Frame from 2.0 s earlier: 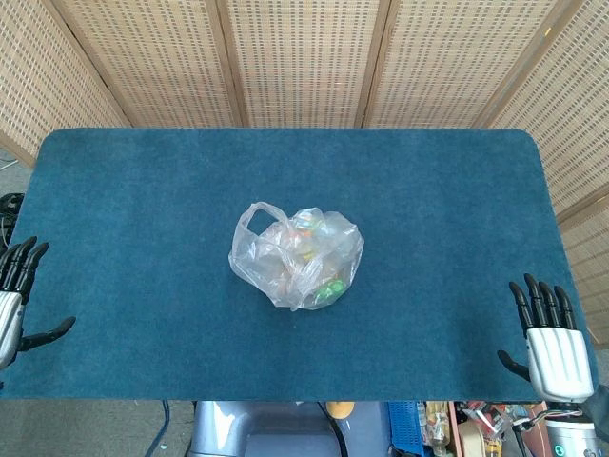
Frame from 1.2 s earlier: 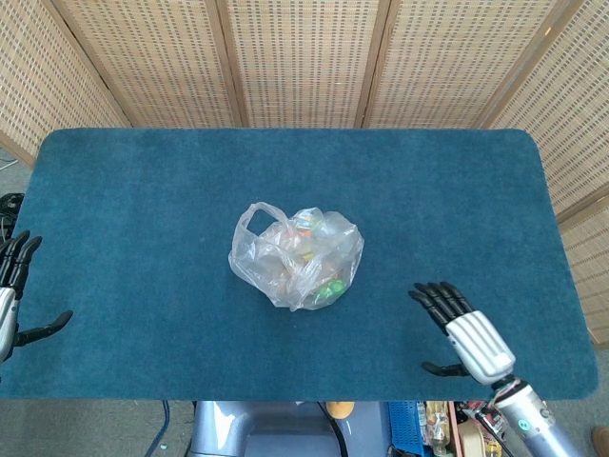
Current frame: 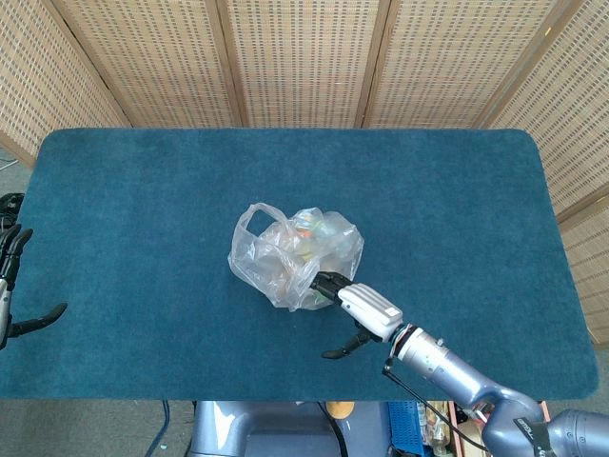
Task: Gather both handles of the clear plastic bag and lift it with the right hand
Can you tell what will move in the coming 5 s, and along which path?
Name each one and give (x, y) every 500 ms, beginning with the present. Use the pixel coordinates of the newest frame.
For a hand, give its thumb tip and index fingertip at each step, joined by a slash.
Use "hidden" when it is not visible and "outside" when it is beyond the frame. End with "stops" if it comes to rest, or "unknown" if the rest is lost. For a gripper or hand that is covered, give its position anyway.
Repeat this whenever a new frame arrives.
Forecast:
left robot hand: (66, 304)/(31, 229) (64, 303)/(29, 228) (63, 302)/(28, 227) (63, 302)/(28, 227) (70, 300)/(38, 225) (110, 273)/(97, 202) (168, 250)/(179, 193) (215, 246)/(233, 205) (244, 241)/(260, 214) (250, 231)/(253, 227) (242, 224)/(244, 218)
right robot hand: (322, 355)/(310, 287) (286, 344)/(272, 285) (276, 330)/(265, 278) (264, 289)/(256, 278) (268, 276)/(261, 281) (276, 272)/(270, 279) (284, 265)/(280, 272) (292, 258)/(289, 265) (297, 257)/(293, 264) (295, 259)/(292, 268) (292, 261)/(292, 272)

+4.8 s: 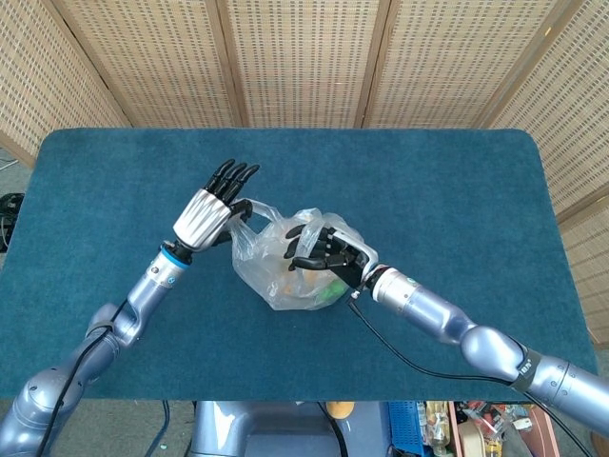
left robot hand: (243, 226)/(245, 220) (241, 221)/(243, 215) (241, 218)/(244, 212) (249, 226)/(252, 221) (261, 237)/(265, 232) (268, 241)/(273, 235) (270, 238)/(274, 232) (273, 236)/(276, 229) (273, 231)/(277, 224) (275, 225)/(279, 217) (278, 221)/(284, 213)
right robot hand: (293, 261)/(290, 270) (290, 261)/(294, 274) (289, 260)/(297, 276) (289, 254)/(298, 270) (281, 250)/(289, 268) (277, 246)/(280, 263) (278, 244)/(274, 255) (276, 242)/(266, 248) (275, 238)/(263, 242) (271, 245)/(257, 237) (267, 244)/(257, 232)

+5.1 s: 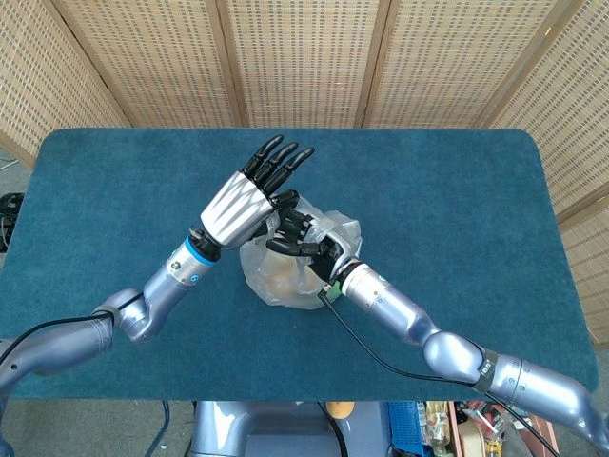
left robot hand: (279, 220)/(285, 212) (278, 215)/(284, 208) (275, 212)/(280, 206) (272, 209)/(277, 202) (274, 209)/(279, 203) (280, 209)/(286, 201) (287, 199)/(308, 173) (282, 199)/(311, 146) (262, 197)/(286, 133) (225, 191)/(242, 122) (180, 194)/(184, 121)
right robot hand: (266, 243)/(257, 231) (264, 242)/(257, 228) (270, 237)/(263, 223) (280, 239)/(269, 219) (281, 237)/(269, 220) (271, 247)/(260, 234) (271, 250)/(259, 243) (275, 249)/(263, 246) (280, 245)/(269, 242) (280, 237)/(268, 237) (273, 220)/(266, 217)

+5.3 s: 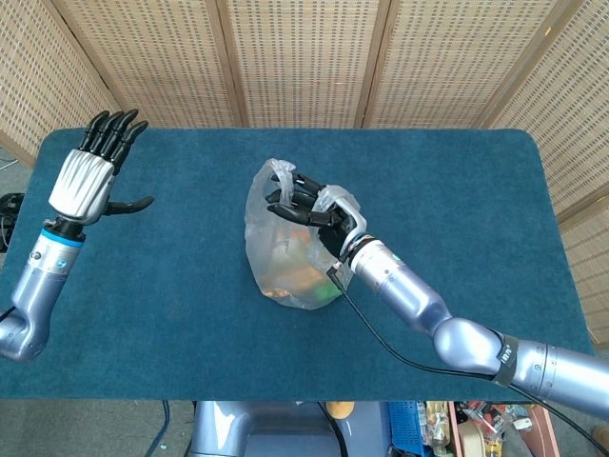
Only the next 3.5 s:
clear plastic bag with items: (299, 238) (299, 238) (300, 240) (301, 243) (301, 246) (302, 250) (303, 246) (292, 235)
left robot hand: (153, 198)/(147, 123) (127, 220)/(113, 145) (97, 246)/(70, 174) (77, 262)/(38, 192) (74, 267)/(32, 198) stops
right robot hand: (267, 208)/(266, 199) (262, 201)/(263, 214) (256, 200)/(279, 225) (258, 201)/(295, 231) (262, 213)/(297, 238) (266, 230)/(295, 248) (263, 218)/(299, 234) (244, 192)/(309, 210)

